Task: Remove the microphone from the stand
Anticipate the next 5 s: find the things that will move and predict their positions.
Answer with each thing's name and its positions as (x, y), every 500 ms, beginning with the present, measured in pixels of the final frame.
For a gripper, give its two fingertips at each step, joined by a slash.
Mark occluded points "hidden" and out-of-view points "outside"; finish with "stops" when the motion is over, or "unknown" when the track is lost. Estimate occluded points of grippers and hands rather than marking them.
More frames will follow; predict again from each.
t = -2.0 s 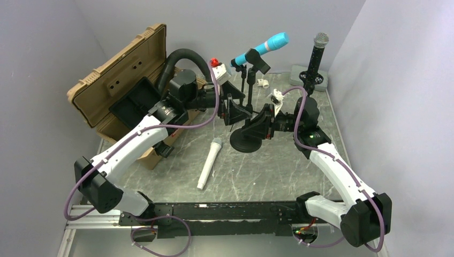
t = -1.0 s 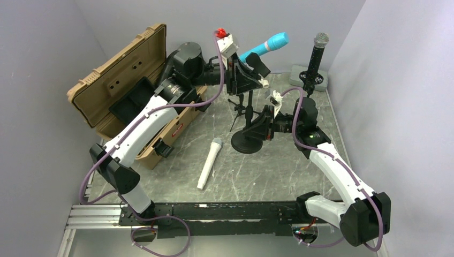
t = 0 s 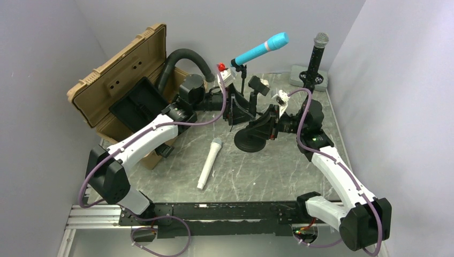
black round-base microphone stand: (252, 123) (252, 122) (243, 118) (227, 113) (221, 112) (222, 105) (222, 100) (221, 105) stops
robot's left gripper: (252, 106)/(255, 118) (258, 114)/(259, 116) (251, 109)/(252, 113) (229, 108)/(231, 111) (224, 104)/(226, 107) (224, 97)/(226, 100) (225, 93)/(227, 96) (224, 91)/(228, 95) (224, 91)/(227, 94) (221, 91)/(232, 104) (209, 82)/(222, 96)
robot's right gripper: (245, 130)/(246, 127) (246, 129)/(246, 126) (244, 133)/(248, 119) (244, 125)/(253, 109) (244, 125)/(254, 109) (245, 126)/(254, 110) (246, 125)/(256, 109) (246, 126)/(256, 111) (246, 126)/(256, 111) (246, 127)/(256, 111) (246, 108)/(259, 94)

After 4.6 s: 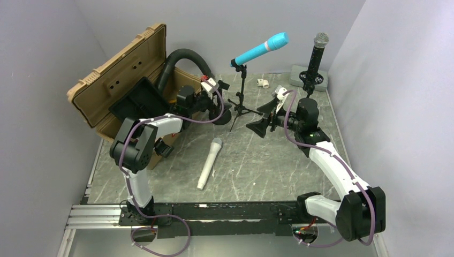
blue microphone: (262, 49) (262, 49) (262, 49) (263, 47) (265, 44) (263, 45) (270, 48) (273, 68) (272, 90) (272, 100) (273, 100)
black tripod microphone stand with clip: (242, 96) (242, 96) (242, 96) (242, 95) (244, 95) (247, 97) (250, 100) (251, 120) (249, 139) (248, 146) (248, 146)
robot's left gripper: (219, 92)/(231, 105) (204, 80)/(218, 94) (193, 83)/(209, 99) (195, 88)/(210, 103) (195, 88)/(210, 103) (195, 88)/(210, 103) (196, 91)/(210, 105) (203, 92)/(215, 109) (206, 102)/(212, 123) (215, 115)/(219, 137) (226, 118)/(228, 140)
robot's right gripper: (247, 124)/(257, 109) (246, 102)/(259, 88) (239, 87)/(248, 79) (235, 88)/(240, 83) (237, 86)/(238, 85) (239, 88)/(240, 87) (242, 85)/(244, 83) (241, 111)/(242, 109) (240, 135)/(240, 133) (239, 140)/(241, 131) (246, 144)/(252, 126)

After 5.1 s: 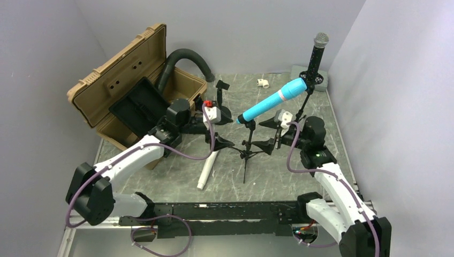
blue microphone: (273, 100) (273, 100) (273, 100) (274, 97) (275, 95) (276, 96) (277, 98) (283, 96) (288, 91) (289, 87) (290, 84)
robot's left gripper: (233, 122)/(235, 144) (246, 125)/(247, 144) (253, 127)/(254, 140) (257, 132)/(257, 135) (257, 133)/(257, 133) (259, 136)/(259, 136) (259, 136)/(259, 136) (259, 137)/(259, 138) (260, 138)/(260, 139) (265, 138)/(264, 145) (252, 126)/(251, 147)
robot's right gripper: (252, 142)/(258, 124) (258, 133)/(263, 117) (262, 126)/(265, 110) (264, 119)/(266, 102) (265, 110)/(267, 96) (266, 102)/(266, 92) (265, 102)/(265, 95) (269, 101)/(270, 94) (275, 94)/(276, 87) (276, 91)/(278, 84) (277, 88)/(279, 79)

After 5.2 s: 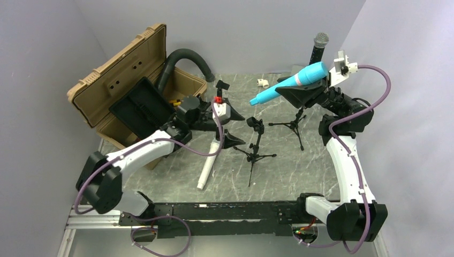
blue microphone: (291, 83) (270, 84) (262, 86) (265, 85) (265, 85) (244, 90) (223, 119) (217, 140) (212, 145) (204, 144) (197, 142)
robot's left gripper: (245, 120)/(245, 142) (221, 97)/(227, 123) (241, 88)/(245, 114) (248, 94)/(251, 111) (251, 100)/(252, 108) (237, 103)/(239, 110) (216, 130)/(220, 134) (212, 151)/(216, 153) (208, 156)/(214, 156) (193, 152)/(199, 153) (191, 152)/(198, 153)
robot's right gripper: (277, 86)/(278, 79) (256, 90)/(257, 82) (247, 95)/(247, 87) (248, 95)/(247, 87) (248, 95)/(247, 87) (250, 106)/(251, 84) (260, 103)/(266, 83) (265, 100)/(273, 83) stops

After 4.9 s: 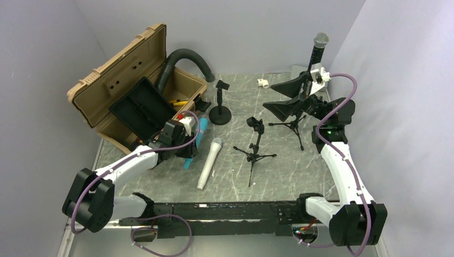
blue microphone: (196, 142) (199, 143) (199, 144) (198, 150) (199, 152) (199, 152) (199, 152) (197, 153) stops
robot's left gripper: (191, 152)/(197, 153) (193, 152)/(199, 154) (193, 154)/(199, 155) (193, 160)/(198, 161) (193, 161)/(199, 162) (194, 162)/(199, 163) (194, 162)/(199, 163) (193, 162)/(198, 163) stops

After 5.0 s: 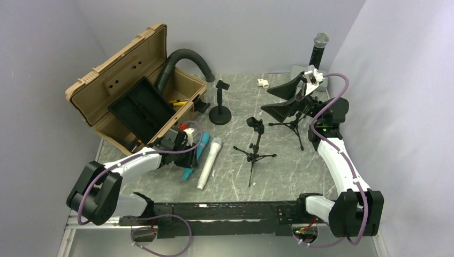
black tripod microphone stand with clip: (255, 148) (255, 148) (255, 148) (255, 148) (255, 148) (256, 146) (254, 137) (252, 129) stops
robot's left gripper: (190, 164)/(197, 165) (187, 163)/(199, 165) (189, 141)/(205, 149) (198, 122)/(210, 136) (202, 120)/(213, 135) (204, 121)/(215, 136) (217, 124)/(224, 141) (234, 127)/(236, 147) (248, 133)/(248, 149) (250, 143)/(250, 144) (249, 141)/(249, 143)
robot's right gripper: (262, 105)/(267, 90) (262, 107)/(268, 91) (263, 110)/(270, 94) (265, 135)/(272, 115) (259, 145)/(265, 128) (249, 139)/(253, 128) (250, 126)/(251, 124) (248, 115)/(248, 113) (250, 115)/(249, 113) (250, 115)/(250, 113) (249, 122)/(249, 107)

